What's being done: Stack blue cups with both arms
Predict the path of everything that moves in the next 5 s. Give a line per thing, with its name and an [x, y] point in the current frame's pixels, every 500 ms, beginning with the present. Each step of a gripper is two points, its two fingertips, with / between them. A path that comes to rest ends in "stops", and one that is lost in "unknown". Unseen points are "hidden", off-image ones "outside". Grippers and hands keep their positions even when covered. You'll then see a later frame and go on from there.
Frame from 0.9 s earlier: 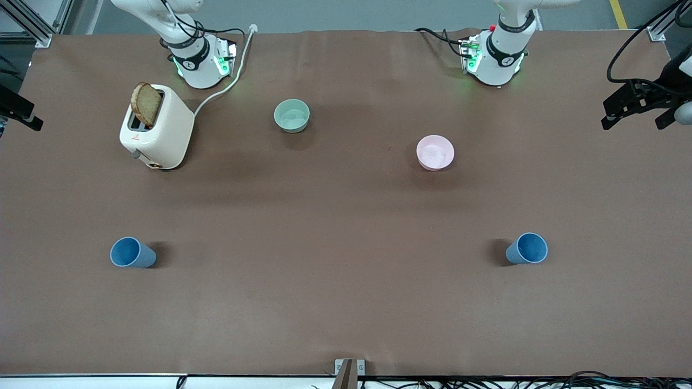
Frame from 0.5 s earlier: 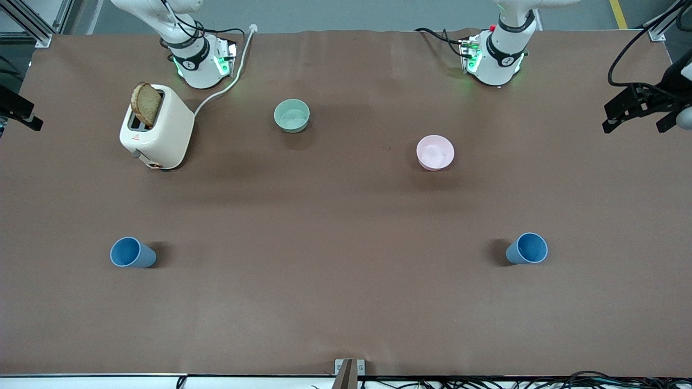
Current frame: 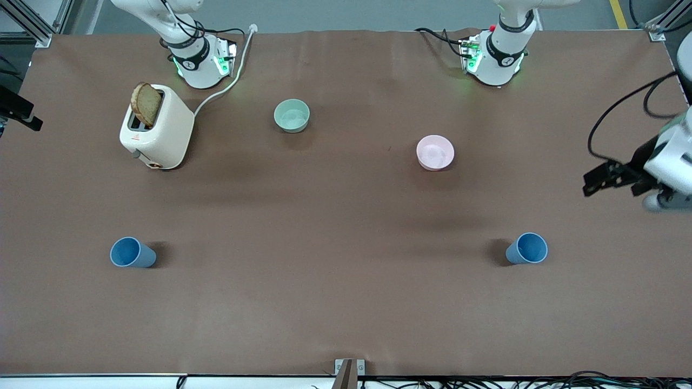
blue cup: [527, 249] [527, 249] [527, 249] [527, 249] [524, 243] [519, 242] [484, 246] [422, 252] [380, 237] [357, 233] [330, 217]
blue cup: [133, 253] [133, 253] [133, 253] [133, 253] [133, 253] [133, 253] [131, 253] [94, 237] [51, 180] [57, 146] [52, 141]
robot's left gripper: [587, 193]/[631, 192] [563, 238]/[600, 236] [539, 243]/[571, 241] [532, 243]/[554, 243] [535, 239]/[542, 239] [536, 238]/[537, 238] [501, 240]/[502, 239] [435, 247]/[437, 247] [388, 228]/[390, 227] [372, 227]/[373, 226] [340, 208]/[341, 207]
robot's right gripper: outside/[39, 127] outside/[40, 130] outside/[43, 195] [54, 244]/[89, 245] [89, 253]/[117, 254] [105, 251]/[127, 252] [118, 253]/[120, 253] [81, 241]/[83, 241] [26, 178]/[28, 178] [40, 143]/[42, 143] [33, 141]/[35, 141]

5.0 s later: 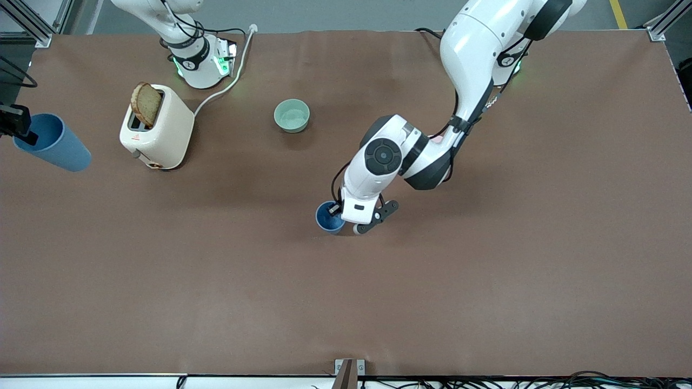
blue cup: [52, 142] [58, 138] [62, 134] [157, 152] [253, 185] [313, 201] [329, 203] [330, 207] [332, 213] stops
robot's left gripper: [340, 209]/[341, 208] [336, 214]/[349, 205] [394, 231]/[429, 219] [525, 195]/[572, 188] [571, 151]/[621, 148] [586, 143]/[633, 139] [585, 136]/[632, 132] [576, 138]/[624, 136] [575, 139]/[623, 137] [567, 139]/[615, 138] [567, 139]/[615, 138]
robot's right gripper: [33, 141]/[35, 141] [39, 137]/[41, 137] [43, 134]/[45, 134] [150, 150]/[151, 150] [263, 189]/[264, 189] [309, 195]/[311, 196] [316, 200]/[317, 200] [316, 202]/[317, 202] [319, 202]/[322, 203] [292, 207]/[316, 215] [192, 198]/[227, 210]

